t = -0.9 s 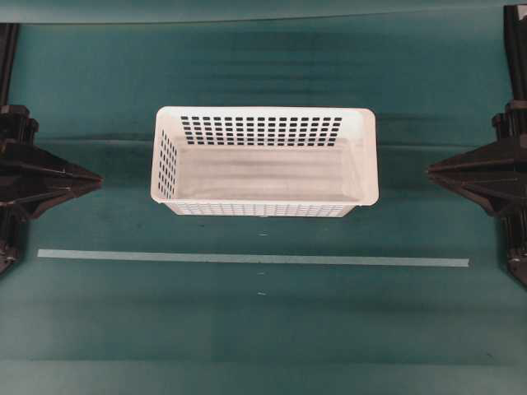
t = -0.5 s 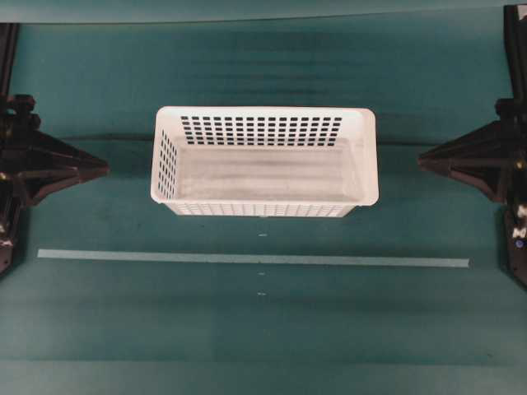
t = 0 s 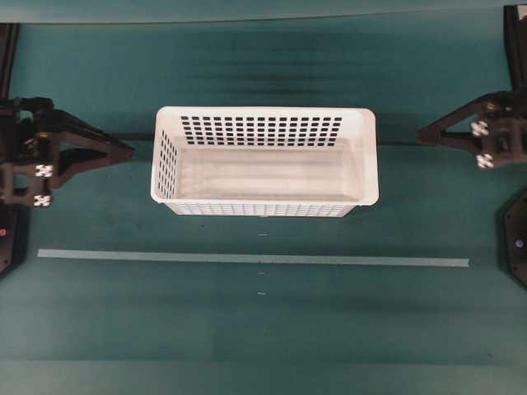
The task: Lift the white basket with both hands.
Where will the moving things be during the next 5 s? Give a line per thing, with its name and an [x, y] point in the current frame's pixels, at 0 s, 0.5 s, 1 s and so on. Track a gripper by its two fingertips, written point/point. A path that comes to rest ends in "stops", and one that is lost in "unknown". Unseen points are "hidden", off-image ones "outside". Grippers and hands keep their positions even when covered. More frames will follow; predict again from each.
robot's left gripper: [134, 151]/[134, 151] [155, 147]/[155, 147] [165, 146]/[165, 146] [159, 146]/[160, 146] [147, 143]/[181, 148] [142, 144]/[192, 150] [146, 148]/[196, 152] [148, 163]/[197, 167] [156, 166]/[205, 169] [171, 166]/[201, 167] [186, 167]/[186, 167]
robot's right gripper: [419, 136]/[419, 136] [392, 130]/[392, 130] [395, 144]/[395, 144] [389, 143]/[391, 143] [367, 136]/[380, 135] [348, 144]/[402, 141] [347, 144]/[402, 146] [335, 154]/[387, 158] [326, 161]/[376, 164] [335, 163]/[370, 166] [348, 167]/[357, 168]

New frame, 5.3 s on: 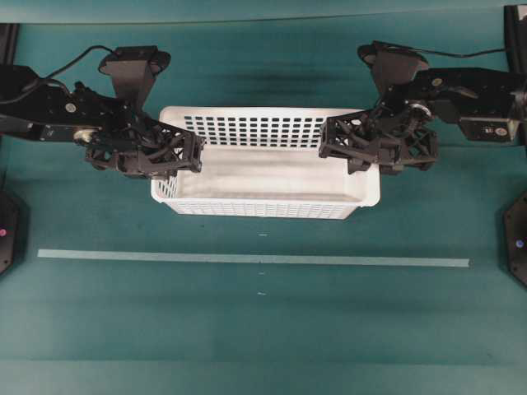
white perforated basket: [266, 162] [264, 159] [264, 164] [263, 186] [263, 215] [262, 233] [263, 240] stops
robot's left gripper: [186, 167]/[186, 167] [180, 163]/[181, 163] [180, 165]/[180, 165] [176, 195]/[177, 195] [176, 223]/[176, 223] [175, 245]/[175, 245] [176, 249]/[176, 249] [178, 251]/[179, 251] [177, 252]/[177, 252] [179, 253]/[181, 253] [156, 251]/[206, 257]
robot's right gripper: [348, 167]/[357, 168] [352, 167]/[361, 167] [352, 171]/[361, 172] [348, 194]/[357, 194] [350, 225]/[359, 226] [350, 245]/[360, 245] [351, 251]/[360, 251] [349, 249]/[358, 249] [348, 252]/[357, 251] [346, 250]/[358, 249] [320, 251]/[371, 245]

